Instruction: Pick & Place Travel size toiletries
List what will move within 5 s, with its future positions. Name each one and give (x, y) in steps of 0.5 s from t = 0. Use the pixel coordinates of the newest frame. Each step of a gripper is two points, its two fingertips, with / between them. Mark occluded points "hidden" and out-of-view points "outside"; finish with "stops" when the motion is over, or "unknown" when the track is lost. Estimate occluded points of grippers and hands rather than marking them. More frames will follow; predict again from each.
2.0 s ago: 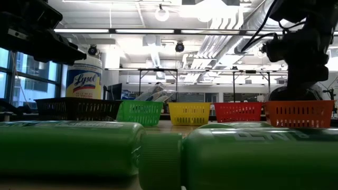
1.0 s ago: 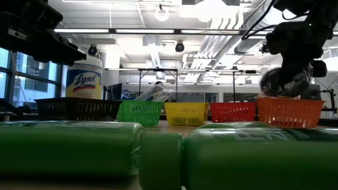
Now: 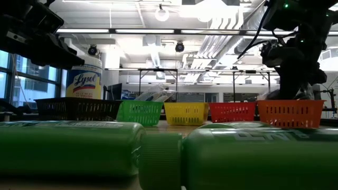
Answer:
black item in clear plastic bag: (290, 103) (292, 105) (293, 107) (293, 109) (294, 111) stops
robot's right gripper: (282, 102)/(286, 104) (277, 95)/(285, 100) (276, 78)/(282, 86) (289, 87)/(289, 88) (297, 115)/(297, 115) (263, 61)/(263, 61) outside (292, 8)/(292, 8) (299, 15)/(299, 15) (264, 2)/(263, 3) (251, 61)/(218, 69)

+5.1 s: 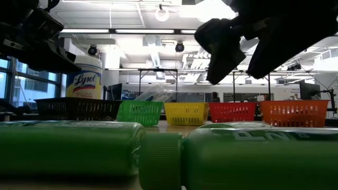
green shampoo bottle: (235, 134) (230, 134) (218, 132) (202, 133) (199, 134) (199, 134) (204, 130) (212, 45) (239, 23) (260, 44) (214, 35)
green shampoo bottle: (64, 149) (64, 149) (64, 149) (67, 155) (51, 156) (46, 156) stops
robot's right gripper: (250, 72)/(213, 79) (265, 121)/(216, 120) (252, 130)/(217, 127) (222, 134)/(212, 133) (228, 107)/(193, 107) (241, 159)/(192, 146) (226, 151)/(199, 144) (223, 58)/(207, 56) (240, 16)/(230, 21) (261, 49)/(254, 50) (213, 40)/(212, 39)

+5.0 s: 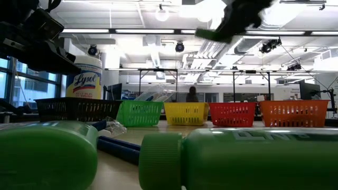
green shampoo bottle: (214, 35) (195, 77) (182, 99) (183, 111) (184, 116) stops
robot's left gripper: (79, 69)/(79, 69) (79, 70)/(79, 70) (76, 76)/(76, 76) (76, 76)/(76, 76) (76, 75)/(76, 75) (81, 64)/(81, 64) (81, 63)/(81, 63) (81, 64)/(81, 64) (82, 61)/(82, 61) (65, 55)/(65, 55) (48, 98)/(22, 90)
robot's right gripper: (213, 40)/(212, 39) (191, 83)/(186, 79) (189, 101)/(182, 97) (194, 103)/(185, 99) (192, 100)/(182, 93) (205, 19)/(202, 22) outside outside (292, 11)/(292, 12) (292, 18)/(292, 18) (293, 27)/(292, 28)

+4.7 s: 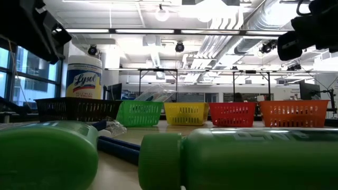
toothbrush in clear wrapper: (53, 132) (53, 132) (53, 132) (52, 133) (50, 128) (43, 87) (38, 6) (74, 3) (57, 6) (55, 15) (56, 15)
robot's left gripper: (59, 59)/(55, 56) (53, 118)/(18, 116) (56, 136)/(30, 142) (56, 146)/(30, 156) (42, 154)/(40, 154) (58, 84)/(55, 84) outside outside outside outside outside
robot's right gripper: (292, 20)/(292, 21) (292, 28)/(292, 28) (293, 29)/(292, 30) (293, 30)/(292, 30) (293, 30)/(292, 30) (293, 30)/(293, 30) (299, 27)/(298, 27) (302, 24)/(302, 24) (304, 23)/(303, 23) (301, 25)/(300, 25) (301, 25)/(300, 25)

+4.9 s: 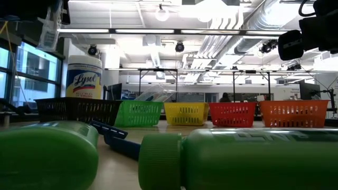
toothbrush in clear wrapper: (55, 15) (56, 16) (56, 17) (56, 17) (77, 31) (85, 34) (89, 38) (102, 48) (124, 62) (140, 74) (138, 80)
robot's left gripper: outside outside outside (62, 0)/outside (85, 25)/(84, 24) (93, 30)/(92, 30) (98, 37)/(97, 37) (96, 37)/(95, 37) (122, 55)/(122, 55) (148, 73)/(147, 73) (139, 85)/(139, 85)
robot's right gripper: (301, 25)/(300, 25) (301, 25)/(300, 25) (301, 25)/(300, 25) (301, 25)/(300, 25) (298, 26)/(298, 27) (298, 27)/(297, 27) (298, 27)/(297, 27) (298, 27)/(297, 27) (294, 27)/(293, 28) stops

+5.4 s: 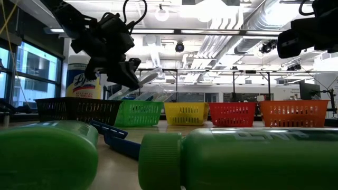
toothbrush in clear wrapper: (136, 85) (135, 90) (139, 97) stops
robot's left gripper: (139, 86)/(138, 86) (135, 95)/(134, 96) (140, 96)/(135, 97) (130, 58)/(125, 55) (85, 43)/(85, 43) (75, 54)/(75, 54) (73, 51)/(73, 51) (73, 51)/(73, 51) (73, 51)/(73, 51) (74, 51)/(74, 51) (63, 51)/(60, 50)
robot's right gripper: (292, 24)/(291, 25) (292, 25)/(292, 25) (292, 26)/(292, 27) (292, 29)/(292, 29) (280, 37)/(280, 37) stops

